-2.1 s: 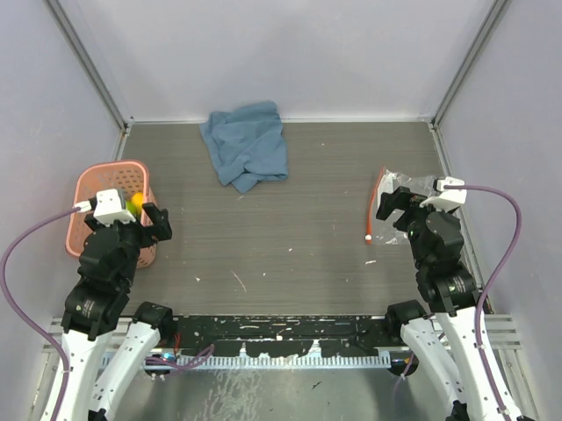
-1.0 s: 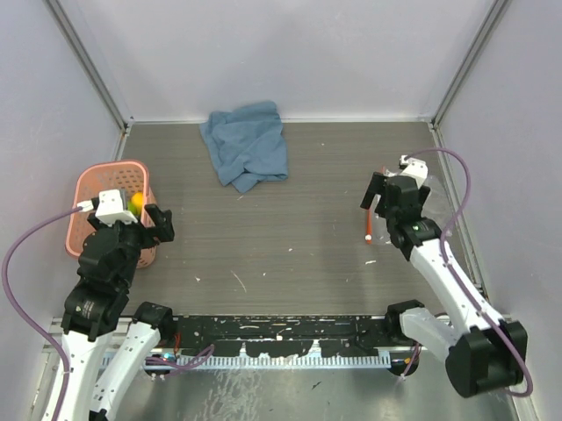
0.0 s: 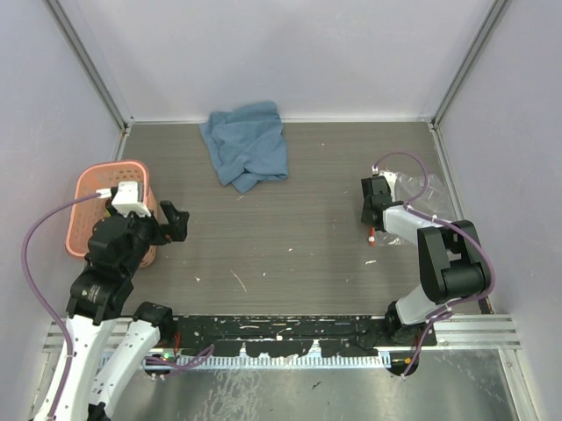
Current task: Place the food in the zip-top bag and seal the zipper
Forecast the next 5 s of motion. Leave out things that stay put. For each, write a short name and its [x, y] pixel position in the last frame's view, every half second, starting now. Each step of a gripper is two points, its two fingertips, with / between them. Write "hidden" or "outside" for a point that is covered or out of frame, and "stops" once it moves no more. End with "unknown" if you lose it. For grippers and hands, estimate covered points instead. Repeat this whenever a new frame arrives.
clear zip-top bag with orange zipper: [411, 209] [398, 206] [358, 199] [325, 201] [313, 202] [310, 204] [308, 205] [307, 206] [305, 207] [300, 209] [299, 214]
robot's left gripper: [154, 213]/[187, 211] [177, 214]/[205, 210] [209, 222]/[232, 215] [231, 222]/[253, 213] [247, 217]/[271, 211] [252, 207]/[274, 203] [254, 204]/[275, 199] [258, 203]/[273, 201] [259, 208]/[269, 206] [264, 213]/[264, 213] [263, 213]/[264, 212]
robot's right gripper: [372, 219]/[375, 220] [361, 218]/[361, 218] [329, 218]/[329, 218] [300, 225]/[301, 225] [290, 230]/[290, 230] [287, 233]/[287, 233] [285, 235]/[286, 234] [285, 235]/[285, 235] [287, 236]/[287, 236] [284, 240]/[287, 238] [274, 233]/[287, 227]

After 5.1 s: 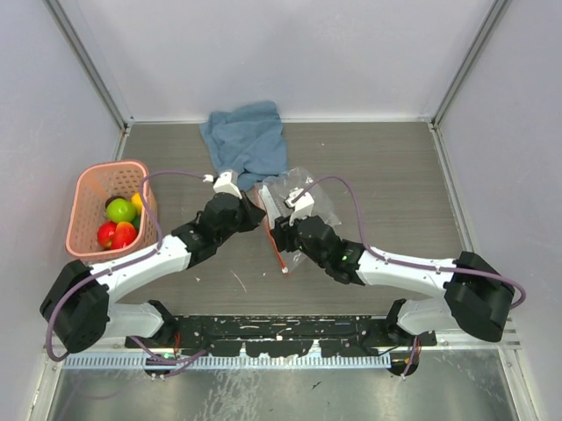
clear zip-top bag with orange zipper: [299, 216] [299, 217] [297, 214] [294, 207] [290, 202] [285, 206] [284, 211] [288, 213] [287, 210] [281, 204] [288, 201]
robot's left gripper: [263, 212]/[264, 212] [266, 215]/[266, 214] [258, 217]/[259, 216] [253, 214]/[254, 214] [249, 213]/[263, 212] [266, 219]/[266, 219] [267, 220]/[268, 220] [265, 220]/[265, 220] [263, 220]/[264, 220] [255, 217]/[255, 217] [252, 219]/[253, 219]
robot's right gripper: [271, 231]/[285, 224] [269, 228]/[283, 222] [289, 223]/[293, 221] [295, 204]/[295, 204] [289, 204]/[289, 203] [282, 208]/[283, 208] [269, 215]/[281, 209] [267, 228]/[283, 219] [278, 221]/[293, 214] [289, 208]/[300, 203] [302, 197]/[309, 195]

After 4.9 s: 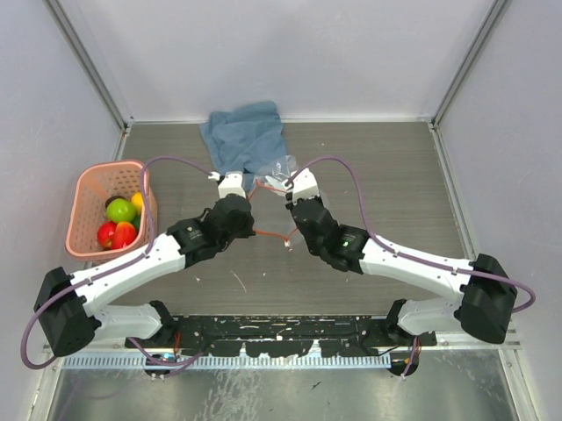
clear zip-top bag with orange zipper: [286, 202] [294, 204] [299, 208] [306, 206] [304, 207] [301, 202] [303, 201] [307, 203] [311, 202] stops
robot's left gripper: [252, 219]/[252, 219] [260, 222]/[261, 223] [262, 219]/[275, 220] [254, 215]/[278, 215] [267, 218]/[285, 217] [269, 217]/[271, 217] [266, 215]/[270, 215] [266, 213]/[280, 213] [250, 206]/[276, 205] [187, 208]/[220, 202] [124, 215]/[158, 200]
robot's right gripper: [299, 199]/[306, 196] [304, 193]/[307, 192] [308, 195]/[308, 195] [309, 198]/[309, 198] [304, 201]/[304, 201] [323, 189]/[324, 189] [327, 186]/[327, 186] [320, 191]/[320, 190] [318, 193]/[318, 193] stops

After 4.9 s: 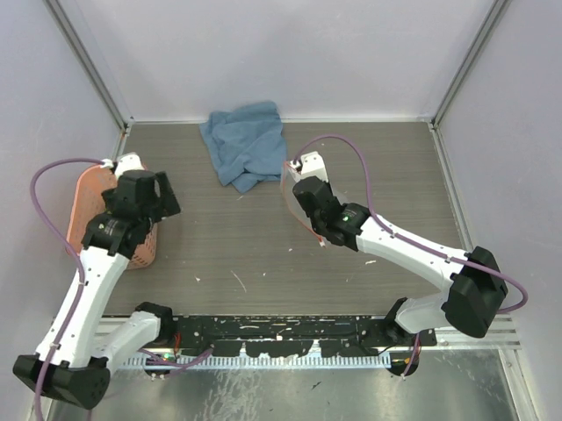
clear zip-top bag with orange zipper: [313, 202] [313, 204] [314, 205] [316, 205] [322, 205] [326, 205] [327, 206] [326, 207] [323, 208] [321, 210] [319, 212]
green apple: hidden hidden [123, 212] [123, 211] [120, 207] [123, 200] [139, 189] [183, 188] [249, 196] [279, 193] [286, 195]
robot's left gripper: [135, 213]/[170, 201] [101, 220]/[131, 199] [102, 225]/[127, 203] [109, 223]/[131, 203] [112, 219]/[130, 203] [105, 209]/[123, 192] [111, 198]/[128, 180] [169, 194]/[185, 181] [238, 200]/[252, 193] [269, 198]/[281, 192] [277, 199]/[288, 192]
robot's right gripper: [316, 194]/[316, 194] [313, 199]/[313, 199] [314, 200]/[314, 200] [313, 198]/[313, 198] [320, 196]/[321, 196] [330, 197]/[330, 197] [330, 199]/[330, 199] [327, 199]/[327, 199] [321, 202]/[322, 202] [317, 205]/[317, 205] [313, 207]/[314, 207]

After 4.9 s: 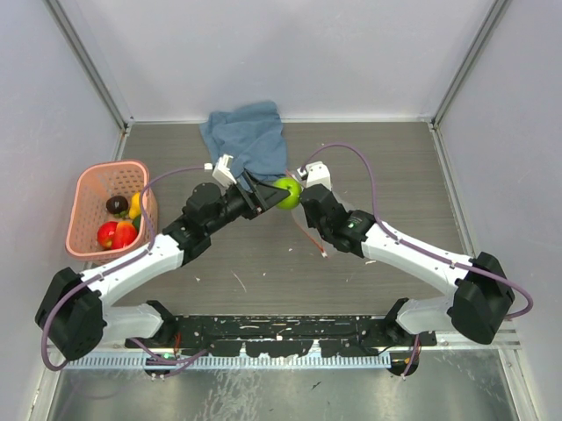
clear zip-top bag with orange zipper: [320, 212] [314, 213] [309, 214] [305, 215] [303, 215] [304, 214] [306, 213] [307, 212] [308, 211] [304, 205] [303, 192]
green apple: [286, 193] [284, 207] [285, 212] [286, 210] [298, 216] [313, 222] [318, 223] [319, 223] [319, 223] [317, 220] [315, 210]
robot's left gripper: [277, 199]/[287, 192] [272, 213]/[287, 207] [272, 216]/[292, 215] [272, 216]/[292, 216] [266, 213]/[294, 213] [243, 217]/[271, 214] [256, 219]/[281, 217] [259, 212]/[285, 211] [267, 211]/[287, 209] [276, 203]/[276, 203] [268, 192]/[268, 192]
robot's right gripper: [314, 207]/[314, 207] [311, 207]/[311, 207] [303, 205]/[303, 205] [296, 208]/[296, 208] [296, 207]/[297, 207] [298, 206]/[298, 206] [299, 205]/[299, 205] [301, 207]/[301, 207] [301, 207]/[301, 207] [314, 196]/[314, 196] [328, 180]/[328, 180]

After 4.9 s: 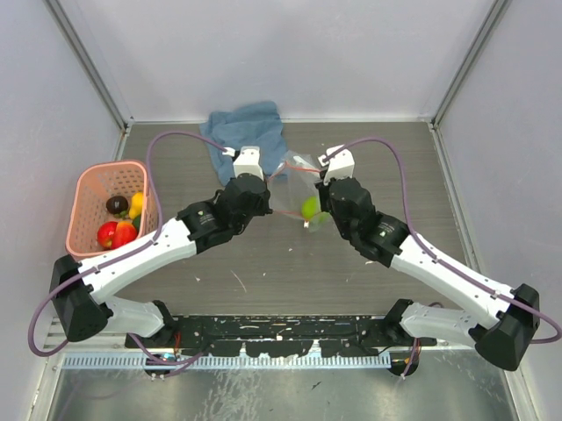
clear zip-top bag with orange zipper: [302, 191] [309, 196] [312, 198] [314, 196] [315, 195] [315, 195] [315, 195] [315, 195] [315, 195] [314, 196] [310, 200]
pink plastic basket: [112, 213] [112, 213] [112, 213] [112, 213] [112, 213] [112, 213] [112, 216] [115, 218] [119, 218] stops
robot's left gripper: [268, 192]/[268, 192] [280, 200]/[286, 201] [268, 199]/[293, 201] [226, 190]/[257, 186] [163, 201]/[196, 191] [114, 217]/[143, 195] [108, 240]/[128, 212] [112, 251]/[128, 223] [124, 248]/[139, 221] [121, 234]/[144, 211] [114, 250]/[140, 228]

